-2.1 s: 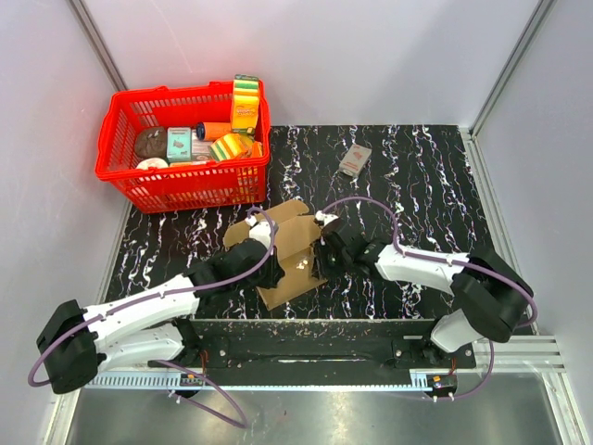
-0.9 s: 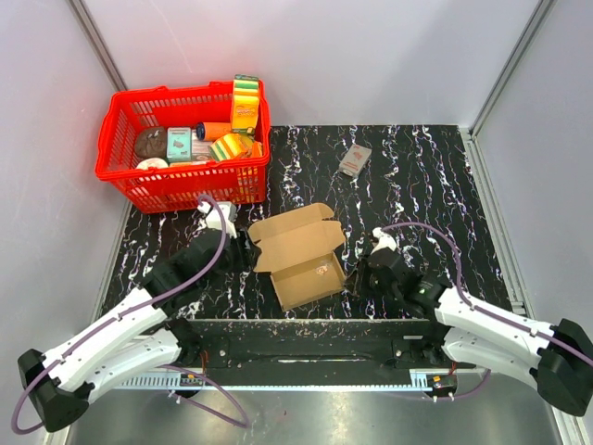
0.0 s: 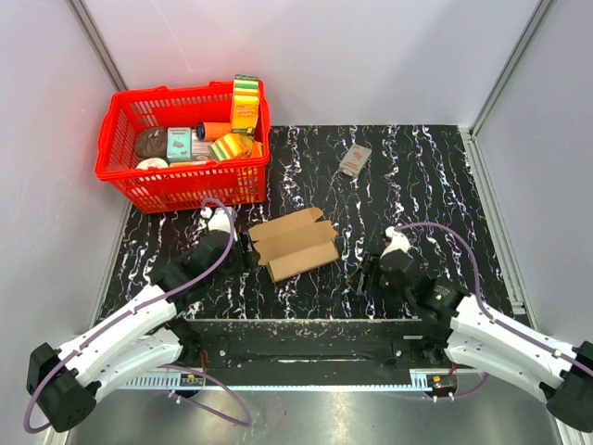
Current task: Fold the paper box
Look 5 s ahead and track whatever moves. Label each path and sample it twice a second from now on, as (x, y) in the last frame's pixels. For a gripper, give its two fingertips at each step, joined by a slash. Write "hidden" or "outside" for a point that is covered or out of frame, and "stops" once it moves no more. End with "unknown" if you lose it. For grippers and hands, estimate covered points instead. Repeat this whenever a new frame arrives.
left gripper: (258, 253)/(254, 267) (256, 254)/(251, 268) (252, 258)/(247, 271) (252, 258)/(247, 271) (252, 258)/(247, 271) (252, 258)/(247, 271) (252, 258)/(247, 271) (251, 258)/(247, 271) stops
right gripper: (350, 278)/(358, 294) (331, 203)/(340, 214) (323, 211)/(335, 219) (323, 231)/(335, 229) (327, 232)/(336, 233) (333, 237)/(339, 240) (337, 229)/(343, 234) (329, 226)/(341, 227) (327, 236)/(342, 233) (329, 240)/(344, 239) (333, 243)/(343, 244)

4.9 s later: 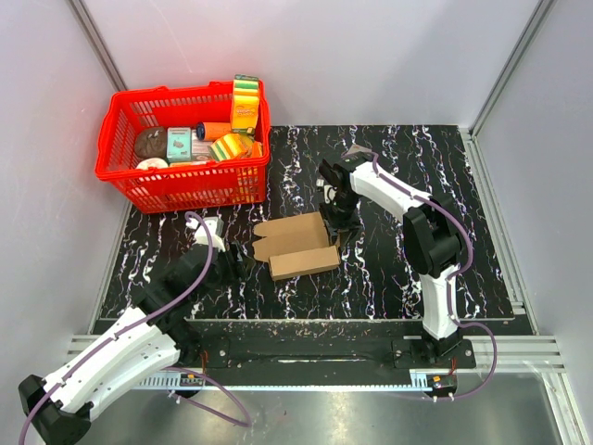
brown cardboard box: (298, 246) (298, 246) (302, 239) (313, 221) (321, 212) (322, 215) (322, 217) (322, 219) stops
left gripper: (251, 262)/(246, 275) (250, 262)/(245, 275) (247, 260)/(241, 274) (254, 248)/(248, 263) (262, 240)/(255, 254) (268, 237)/(263, 249) (274, 229)/(266, 240) (280, 220)/(269, 231) (282, 212)/(272, 222) (284, 210)/(276, 216) (283, 210)/(277, 214)
right gripper: (333, 243)/(343, 244) (337, 241)/(345, 243) (342, 235)/(348, 238) (346, 233)/(352, 236) (351, 236)/(356, 239) (356, 248)/(361, 250) (358, 251)/(363, 253) stops

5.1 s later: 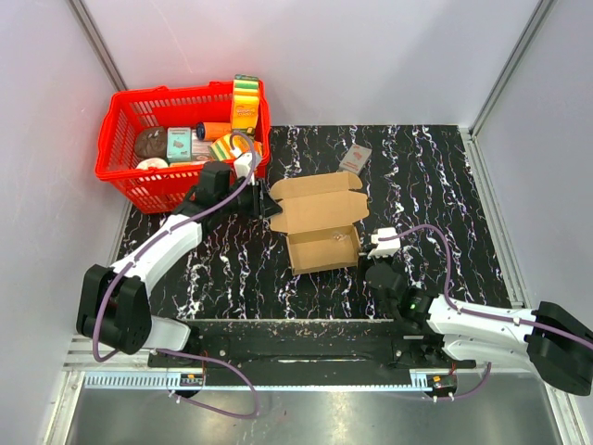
brown cardboard box: (320, 222) (320, 222) (318, 225) (317, 234) (316, 250) (315, 246) stops
left gripper: (283, 210)/(277, 213) (280, 214)/(276, 217) (281, 216)/(277, 219) (281, 222)/(277, 225) (280, 236)/(276, 239) (279, 233)/(274, 236) stops
right gripper: (359, 254)/(363, 257) (359, 254)/(363, 257) (355, 253)/(359, 260) (349, 244)/(353, 258) (344, 224)/(347, 243) (353, 227)/(360, 243) (351, 228)/(362, 237) (348, 228)/(359, 236) stops

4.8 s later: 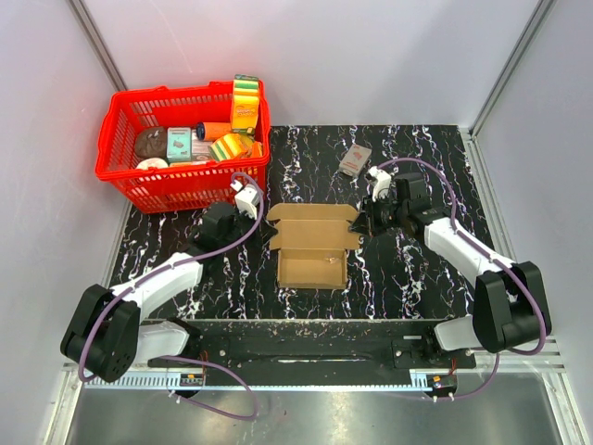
brown cardboard box: (313, 245) (314, 245) (315, 246) (316, 248) (317, 253) (318, 258) (319, 262) (319, 267) (319, 275) (317, 284) (317, 288)
left gripper: (277, 230)/(273, 234) (278, 232)/(275, 236) (280, 234)/(276, 238) (281, 238)/(278, 241) (283, 243)/(279, 247) (285, 249)/(281, 253) (286, 255)/(282, 259) (288, 263)/(283, 266) (287, 274)/(283, 276) (286, 285)/(281, 287) (286, 293)/(281, 295)
right gripper: (349, 227)/(356, 233) (350, 228)/(355, 234) (350, 229)/(354, 235) (351, 232)/(355, 238) (352, 239)/(356, 244) (354, 246)/(358, 251) (354, 253)/(359, 257) (355, 260)/(359, 263) (352, 269)/(357, 274) (347, 284)/(352, 290) (342, 289)/(350, 305)

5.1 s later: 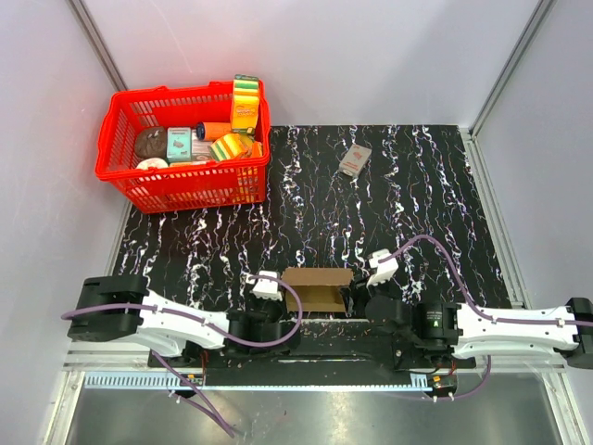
left gripper: (286, 295)/(282, 297) (285, 298)/(281, 299) (289, 301)/(283, 303) (295, 307)/(282, 306) (301, 312)/(279, 309) (308, 330)/(268, 318) (333, 361)/(308, 374) (314, 303)/(298, 324) (293, 272)/(278, 293) (294, 293)/(276, 311) (292, 291)/(276, 308)
right gripper: (341, 289)/(349, 310) (335, 289)/(352, 313) (345, 286)/(365, 312) (345, 285)/(364, 312) (346, 284)/(363, 311) (346, 284)/(362, 310) (338, 278)/(351, 303) (346, 249)/(357, 268) (350, 247)/(363, 260) (346, 275)/(363, 284) (343, 281)/(361, 290)

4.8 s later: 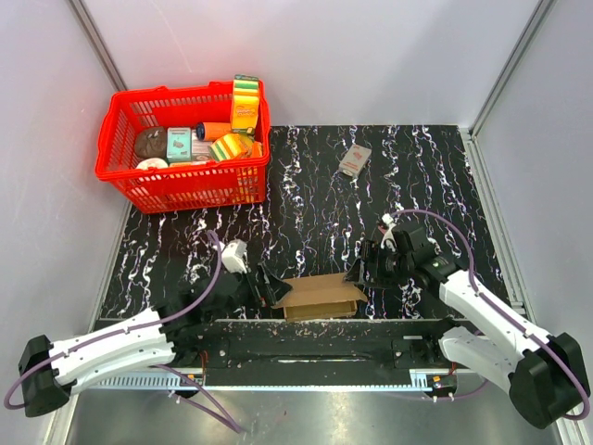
left gripper: (292, 286)/(274, 305) (293, 296)/(277, 311) (293, 296)/(279, 311) (293, 297)/(280, 311) (293, 297)/(282, 311) (291, 287)/(282, 304) (294, 276)/(284, 293) (296, 290)/(283, 306) (297, 299)/(284, 313) (298, 296)/(284, 311) (296, 286)/(284, 302)
right gripper: (345, 278)/(362, 288) (342, 285)/(360, 292) (343, 287)/(361, 294) stops

